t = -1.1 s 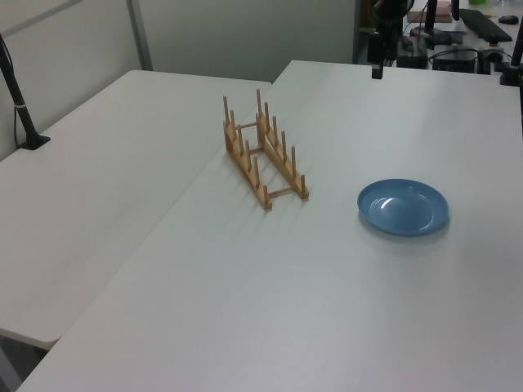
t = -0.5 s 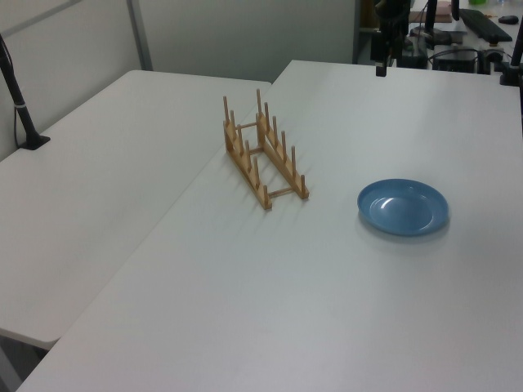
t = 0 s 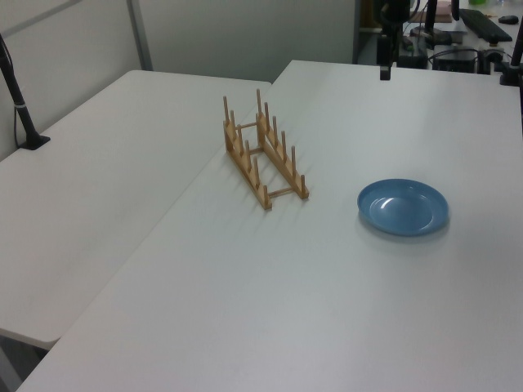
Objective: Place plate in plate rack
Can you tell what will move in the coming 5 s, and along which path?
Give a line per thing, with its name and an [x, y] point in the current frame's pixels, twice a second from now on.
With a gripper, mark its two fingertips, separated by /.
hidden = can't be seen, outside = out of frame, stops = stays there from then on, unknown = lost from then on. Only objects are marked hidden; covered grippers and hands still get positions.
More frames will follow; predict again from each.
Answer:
blue plate: [403, 207] [403, 207] [403, 208] [404, 209] [385, 199] [354, 151] [309, 112] [275, 93] [254, 86] [250, 90] [257, 95]
gripper: [393, 63]/[386, 81] [391, 107]/[394, 125] [390, 158]/[397, 177] [389, 183]/[392, 191] [380, 171]/[381, 173] [355, 121]/[355, 122] [328, 84]/[327, 85] [301, 62]/[299, 63] [279, 63]/[278, 64] [276, 59]/[275, 60] [281, 66]/[280, 67]

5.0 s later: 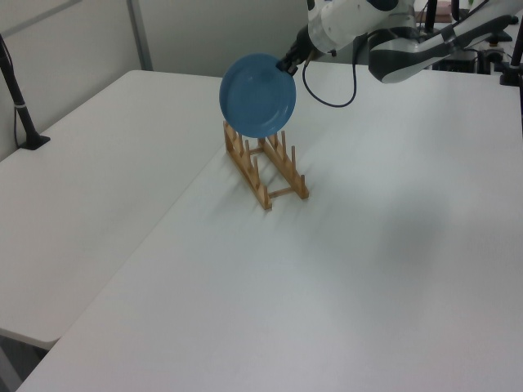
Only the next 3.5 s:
blue plate: [257, 96] [257, 92] [254, 95] [254, 110] [259, 121] [261, 125] stops
gripper: [281, 66]/[280, 67] [282, 63]/[281, 65] [280, 65]/[279, 67] [278, 79]/[277, 81] [282, 75]/[273, 91] [292, 58]/[271, 79] [316, 74]/[294, 94] [365, 76]/[351, 94]

